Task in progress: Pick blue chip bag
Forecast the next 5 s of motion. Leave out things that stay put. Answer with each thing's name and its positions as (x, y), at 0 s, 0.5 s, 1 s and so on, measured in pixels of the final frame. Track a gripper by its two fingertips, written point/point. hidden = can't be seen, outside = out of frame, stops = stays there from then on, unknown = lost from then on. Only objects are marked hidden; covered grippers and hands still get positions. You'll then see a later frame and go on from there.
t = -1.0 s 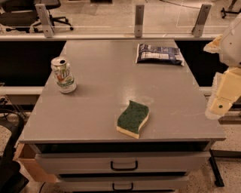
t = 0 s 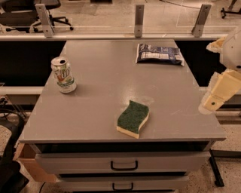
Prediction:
robot gripper: (204, 110)/(207, 47) (187, 103)/(204, 49) (171, 89)/(198, 44) (167, 84)/(198, 44) (164, 82)/(194, 44) (150, 73)/(175, 44) (143, 67)/(167, 45) (141, 63)/(166, 43) (146, 58)/(171, 39) (148, 59)/(173, 41) (147, 62)/(172, 45)

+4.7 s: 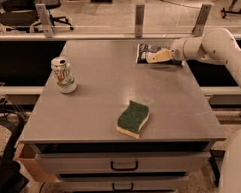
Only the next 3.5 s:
blue chip bag: (160, 54) (158, 55) (157, 55) (155, 55) (154, 54) (154, 54) (156, 51) (157, 49)
robot gripper: (148, 60)/(174, 41) (147, 63)/(170, 47) (147, 63)/(165, 50) (148, 61)/(158, 52) (149, 60)/(155, 53) (149, 60)/(154, 54) (151, 57)/(155, 51) (153, 54)/(157, 48)

